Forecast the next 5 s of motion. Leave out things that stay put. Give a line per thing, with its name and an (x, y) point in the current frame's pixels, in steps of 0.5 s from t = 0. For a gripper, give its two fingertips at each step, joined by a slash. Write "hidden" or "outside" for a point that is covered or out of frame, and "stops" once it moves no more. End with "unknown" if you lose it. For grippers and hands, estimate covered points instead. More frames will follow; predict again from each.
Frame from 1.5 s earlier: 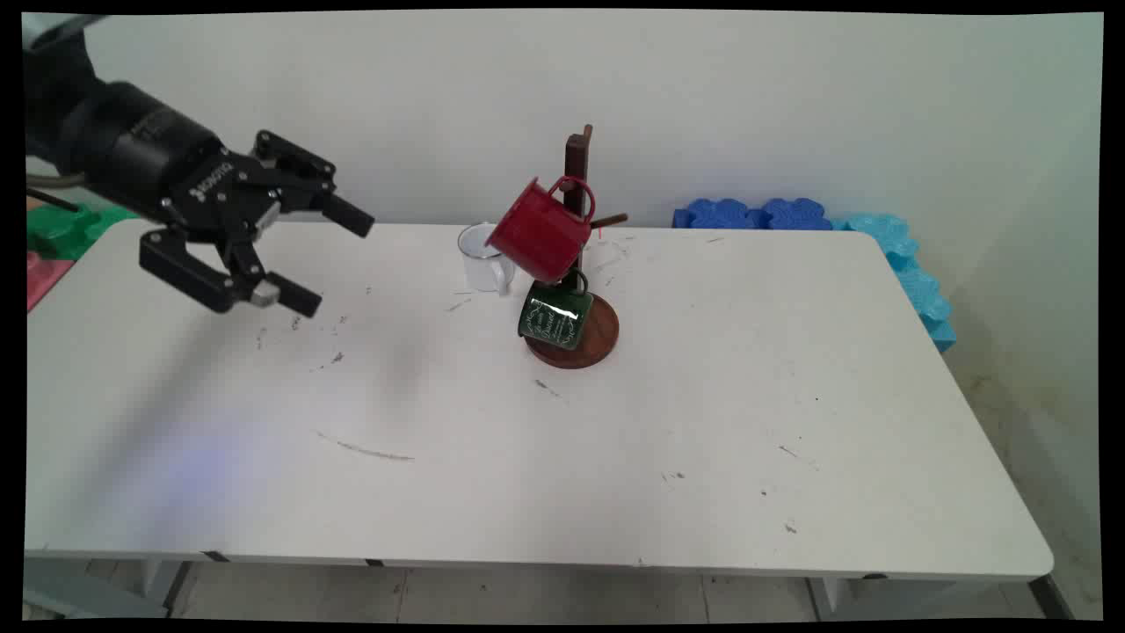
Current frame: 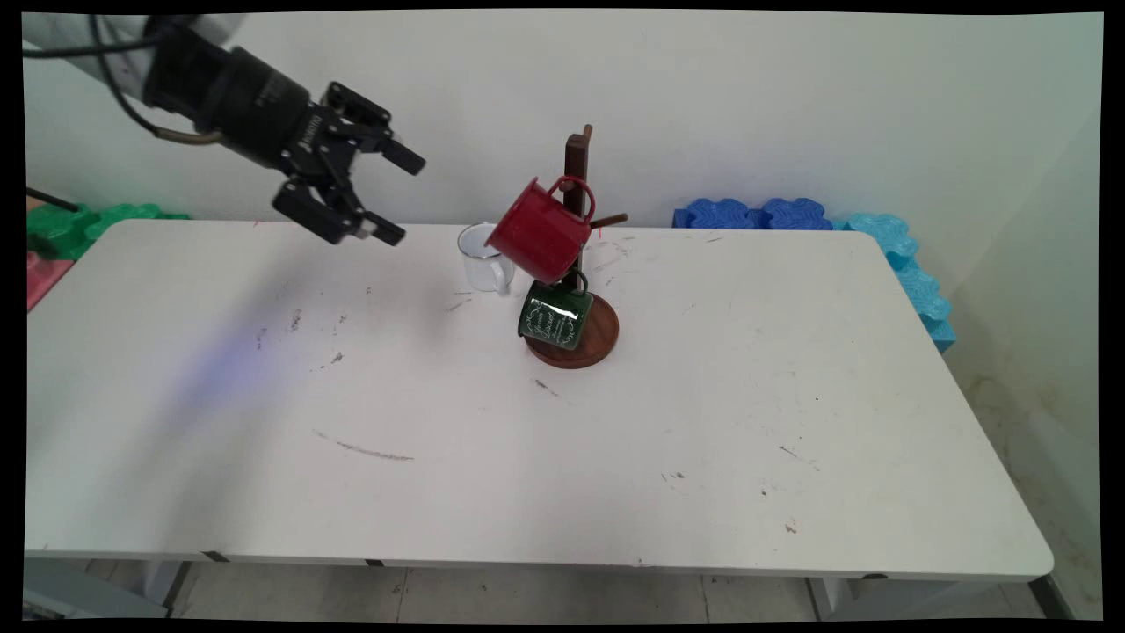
red mug: (541, 230) (541, 230) (541, 230) (541, 230) (541, 230) (543, 232) (545, 232) (548, 232) (548, 231) (550, 241) (551, 252)
black robot gripper: (420, 169)/(401, 237) (461, 187)/(449, 253) (491, 202)/(482, 264) (510, 211)/(502, 269) (516, 216)/(507, 270) (521, 225)/(515, 259) (523, 232)/(519, 253) (522, 236)/(520, 249) (520, 232)/(518, 242) (517, 239)/(515, 249) (515, 251)/(514, 261)

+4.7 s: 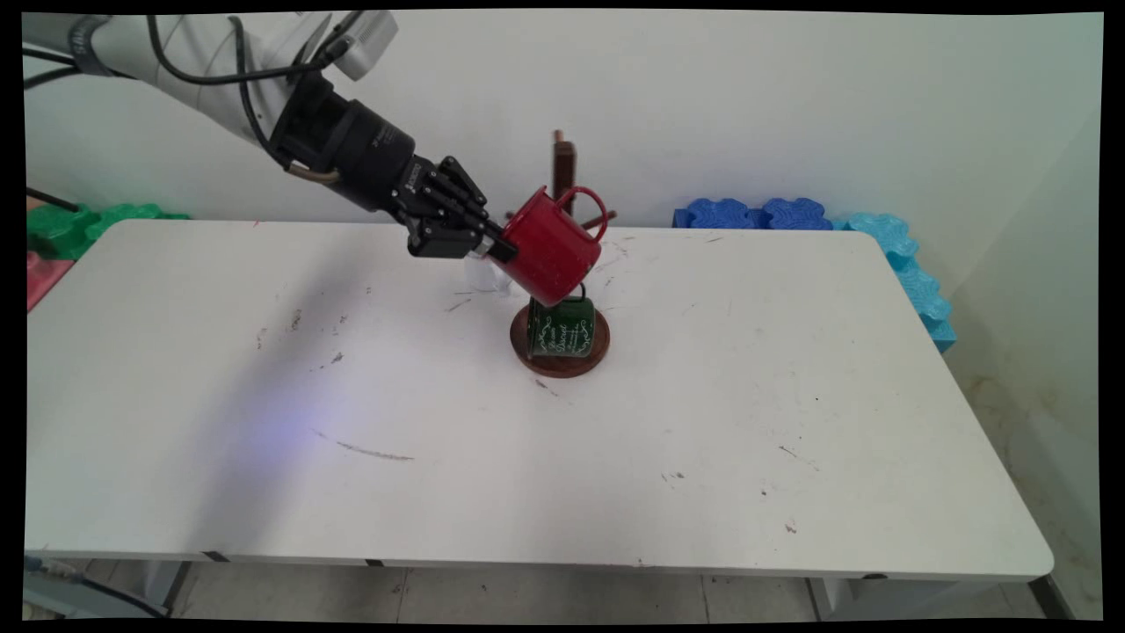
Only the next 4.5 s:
red mug: (550, 246) (550, 255) (527, 251) (485, 238) (437, 231) (402, 230) (390, 236) (391, 255) (395, 276) (397, 288)
black robot gripper: (517, 244)/(513, 255) (514, 254)/(512, 264) (490, 251)/(487, 262) (448, 239)/(445, 249) (401, 233)/(400, 244) (369, 233)/(367, 244) (361, 242)/(357, 251) (366, 265)/(362, 272) (371, 284)/(368, 292) (374, 295)/(371, 304)

